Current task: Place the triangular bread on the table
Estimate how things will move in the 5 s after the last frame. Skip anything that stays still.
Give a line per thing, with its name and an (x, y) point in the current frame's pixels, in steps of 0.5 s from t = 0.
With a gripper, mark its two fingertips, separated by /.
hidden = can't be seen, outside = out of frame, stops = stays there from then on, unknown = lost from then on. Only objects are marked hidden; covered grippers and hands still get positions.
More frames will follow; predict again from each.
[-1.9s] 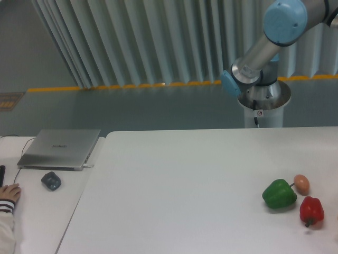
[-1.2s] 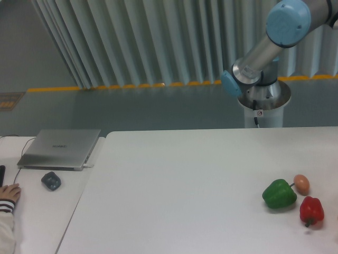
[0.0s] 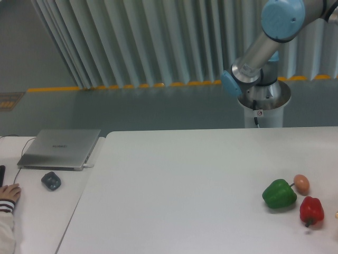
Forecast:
triangular bread: hidden hidden hidden hidden hidden hidden hidden hidden hidden (316, 161) (304, 154)
gripper: outside outside outside outside outside outside outside outside outside (329, 152)/(325, 147) (323, 148)/(322, 142)

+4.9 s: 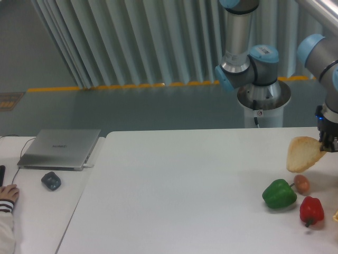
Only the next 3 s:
triangular bread: (304, 153) (298, 154) (304, 159) (306, 164) (303, 167) stops
gripper: (325, 148)/(323, 142) (315, 149)/(314, 143) (318, 155)/(316, 143) (323, 164)/(319, 139) (328, 164)/(323, 139) outside outside/(337, 153)

